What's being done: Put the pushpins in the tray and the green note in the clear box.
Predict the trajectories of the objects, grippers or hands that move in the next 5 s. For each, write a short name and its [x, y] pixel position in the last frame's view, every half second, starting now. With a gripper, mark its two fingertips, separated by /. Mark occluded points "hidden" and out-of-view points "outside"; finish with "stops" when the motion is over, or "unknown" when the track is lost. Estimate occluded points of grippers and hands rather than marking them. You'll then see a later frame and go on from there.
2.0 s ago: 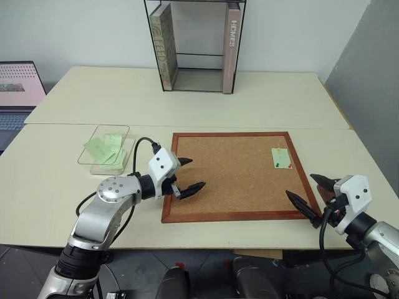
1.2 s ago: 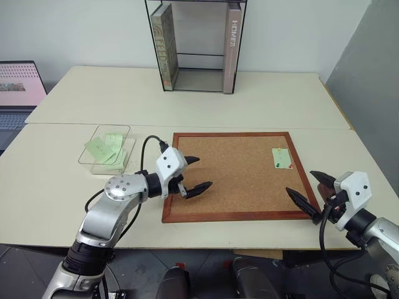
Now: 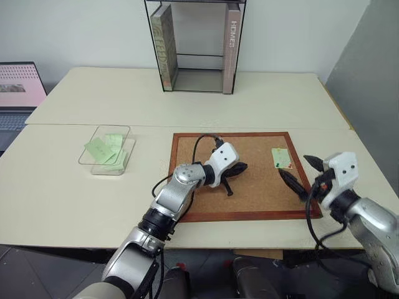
yellow pushpin: [279, 149] hidden hidden hidden hidden hidden hidden [339, 202] hidden hidden hidden
left gripper: [247, 164]/[247, 166] [246, 171]/[247, 173] [245, 171]/[246, 173] [245, 172]/[246, 173] [246, 173]/[246, 174] [244, 174]/[244, 175] [244, 175]/[245, 176] stops
right gripper: [278, 168]/[304, 156] [276, 149]/[292, 146] [273, 148]/[285, 146] [277, 148]/[280, 147] [282, 131]/[285, 130] [334, 173]/[336, 172] [335, 188]/[338, 186] [331, 191]/[338, 188] [297, 170]/[310, 167] [287, 166]/[298, 164] [289, 165]/[292, 163]

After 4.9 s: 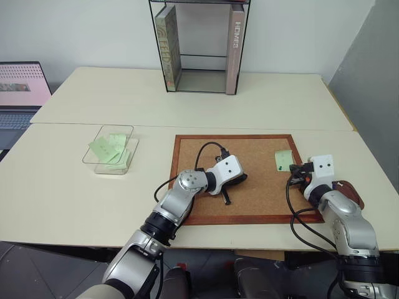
green paper note: [285, 161] [285, 158] [284, 160] [284, 161] [284, 161] [284, 161] [285, 161] [286, 161] [286, 159] [286, 152] [283, 149]
left gripper: [247, 175]/[247, 177] [247, 175]/[247, 177] [246, 175]/[247, 177] [246, 176]/[247, 177] [246, 176]/[246, 177] [246, 175]/[246, 177] [247, 175]/[247, 176] [247, 175]/[248, 176] [247, 174]/[248, 176] [248, 172]/[249, 174] [249, 158]/[251, 162]
right gripper: [289, 166]/[292, 165] [287, 158]/[291, 157] [315, 165]/[318, 164] [337, 183]/[340, 181] [337, 192]/[340, 190] [330, 186]/[339, 185] [285, 173]/[304, 166] [277, 168]/[290, 163] [280, 164]/[283, 162] [283, 154]/[286, 152] [281, 153]/[284, 151]

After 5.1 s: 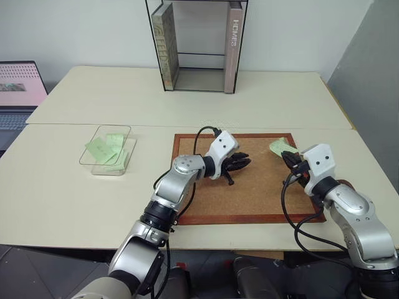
green paper note: [282, 148] [272, 148] [267, 156] [260, 153] [256, 152] [258, 151] [270, 155] [277, 158] [277, 156] [256, 144] [175, 118]
left gripper: [249, 155]/[251, 160] [243, 146]/[256, 163] [244, 140]/[259, 160] [252, 147]/[268, 160] [257, 149]/[267, 155] [264, 154]/[266, 156] [275, 159]/[277, 161] [282, 163]/[284, 164] [281, 161]/[283, 162] [261, 148]/[263, 149] [178, 121]/[180, 122]
right gripper: [281, 153]/[284, 151] [278, 148]/[281, 146] [272, 143]/[275, 141] [264, 138]/[266, 135] [262, 137]/[265, 134] [280, 147]/[282, 145] [325, 175]/[327, 173] [347, 194]/[349, 192] [340, 189]/[347, 187] [323, 168]/[345, 162] [236, 160]/[245, 139]

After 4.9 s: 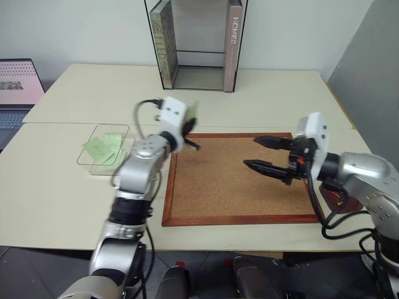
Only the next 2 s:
green paper note: [190, 116] [112, 127] [113, 131] [114, 136] [113, 140]
left gripper: [194, 118]/[196, 120] [116, 131]/[119, 132] [116, 126]/[132, 129] [115, 121]/[145, 126] [138, 117]/[171, 128]
right gripper: [243, 161]/[253, 140] [206, 156]/[213, 136] [205, 153]/[212, 132] [203, 151]/[211, 128] [218, 153]/[228, 132]

